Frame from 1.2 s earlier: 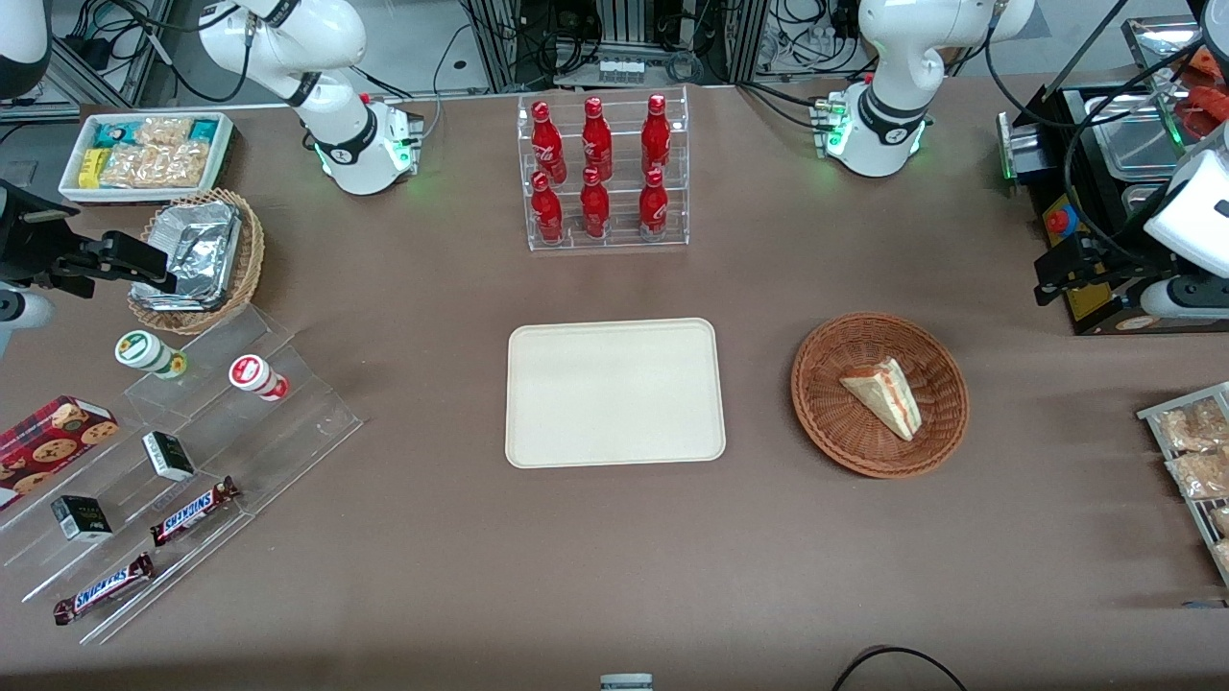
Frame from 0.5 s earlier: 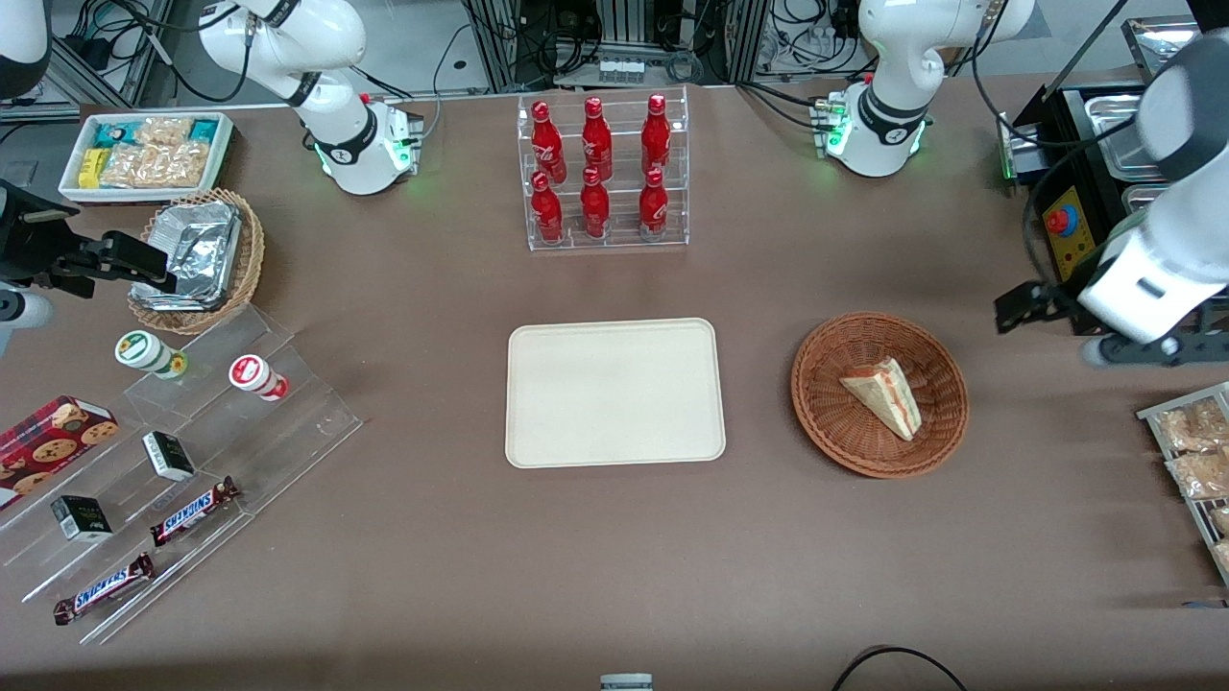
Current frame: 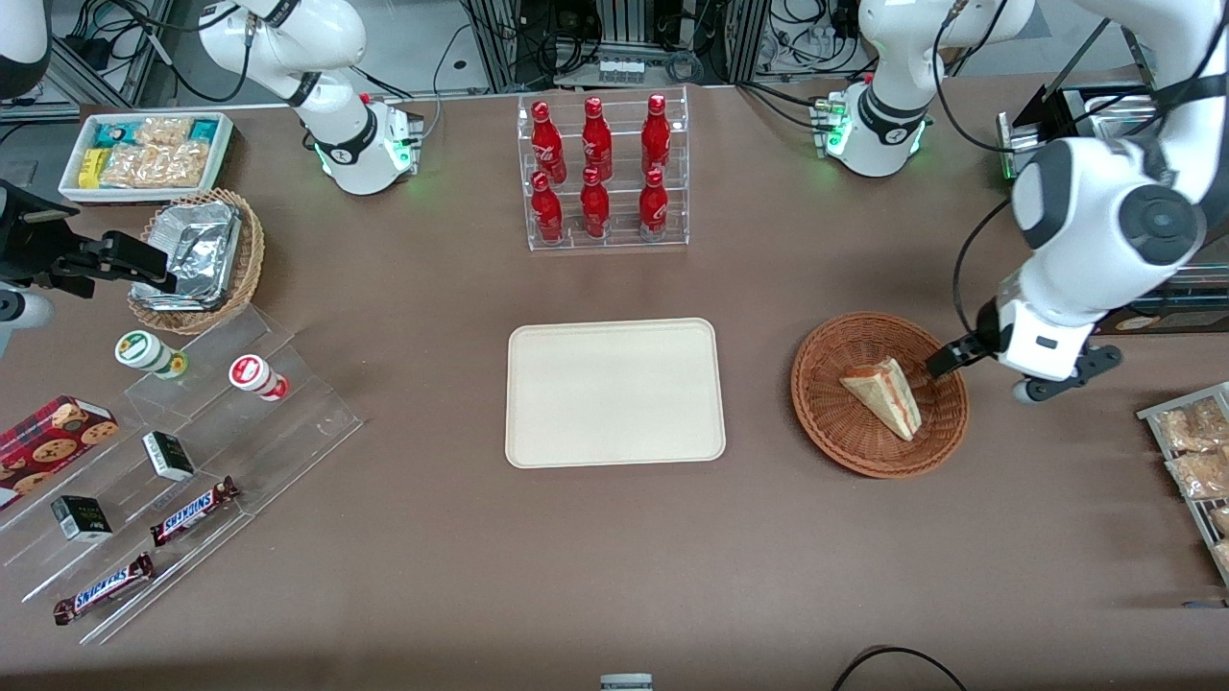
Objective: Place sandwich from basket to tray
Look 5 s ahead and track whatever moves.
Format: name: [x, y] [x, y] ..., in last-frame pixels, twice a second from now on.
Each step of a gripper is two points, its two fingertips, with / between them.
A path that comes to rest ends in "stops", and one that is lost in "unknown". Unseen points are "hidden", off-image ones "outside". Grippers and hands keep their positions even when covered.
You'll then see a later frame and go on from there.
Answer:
triangular sandwich: [883, 395] [883, 395] [883, 395] [890, 395] [833, 386] [719, 378] [635, 386] [612, 390] stops
gripper: [935, 373]/[986, 349] [882, 382]/[922, 353] [865, 388]/[903, 361] [874, 385]/[891, 374] [873, 360]/[881, 355] [695, 335]/[705, 333] [621, 356]/[629, 356] [611, 358]/[619, 358] [596, 367]/[618, 368] [618, 346]/[678, 341] [769, 347]/[837, 329]

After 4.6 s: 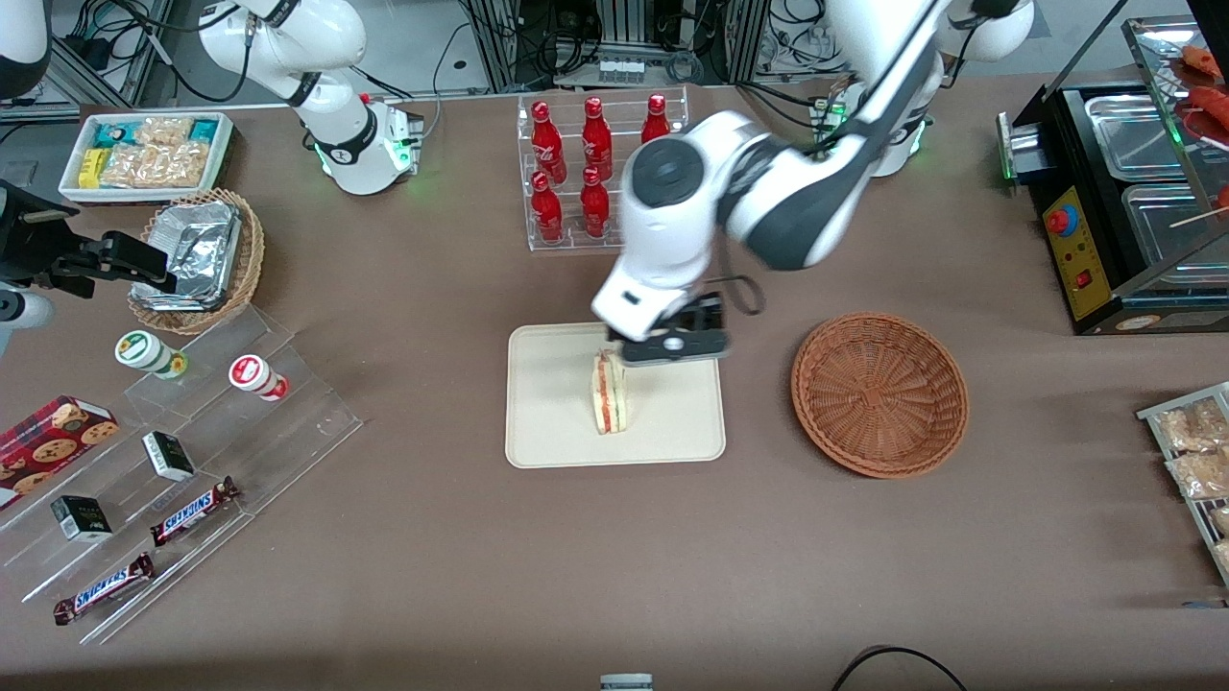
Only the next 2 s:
gripper: [632, 348]/[694, 340] [793, 341]/[863, 324] [917, 292]/[993, 279] [995, 276]/[1073, 266] [1030, 273]/[1112, 265]

